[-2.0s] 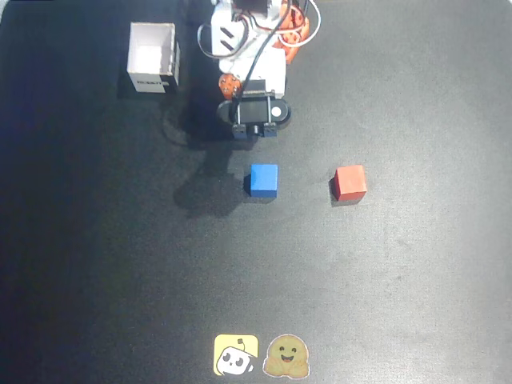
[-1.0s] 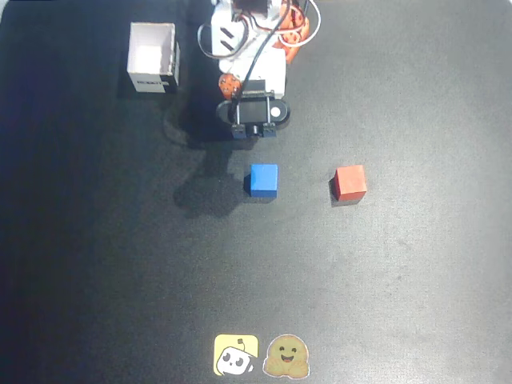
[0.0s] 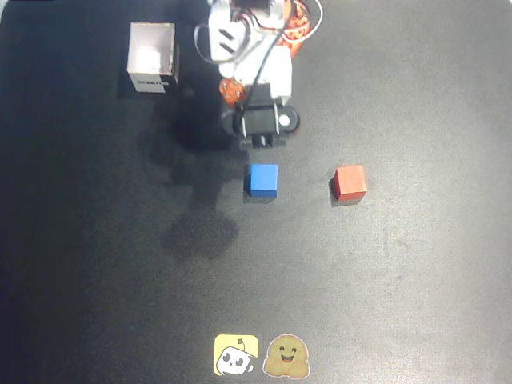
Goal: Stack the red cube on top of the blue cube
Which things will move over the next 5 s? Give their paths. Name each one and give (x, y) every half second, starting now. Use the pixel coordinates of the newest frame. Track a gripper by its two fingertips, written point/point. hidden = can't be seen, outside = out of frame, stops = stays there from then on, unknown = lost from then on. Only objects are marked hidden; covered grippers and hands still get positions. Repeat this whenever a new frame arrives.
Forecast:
red cube: (350, 183) (350, 183) hidden (350, 183) (350, 183) (350, 183) (350, 183) (350, 183) (350, 182) (351, 182) (319, 176)
gripper: (264, 135)/(264, 135) (302, 157)/(302, 157) (357, 198)/(357, 198) (344, 210)/(344, 210) (346, 162)/(346, 162) (348, 160)/(348, 160) (355, 167)/(354, 167) (368, 170)/(349, 174) (364, 174)/(341, 178) (364, 175)/(348, 178) (329, 167)/(313, 167)

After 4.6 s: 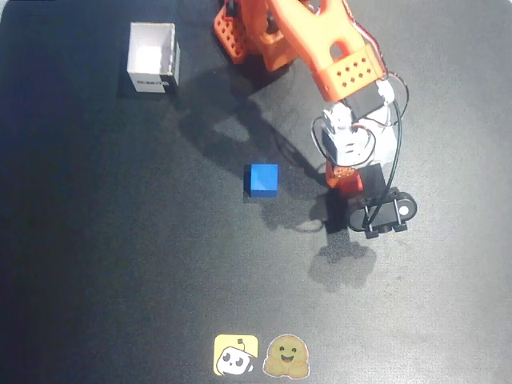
red cube: (351, 182) (311, 174) (271, 167) (263, 168) (262, 170) (262, 173) stops
gripper: (363, 174)/(347, 177) (316, 165)/(300, 165) (280, 163)/(263, 162) (279, 163)/(262, 161) (279, 168)/(262, 166) (279, 171)/(262, 169) (279, 170)/(250, 168) (288, 170)/(247, 169) (277, 131)/(277, 131) (263, 150)/(262, 150) (258, 135)/(258, 135)

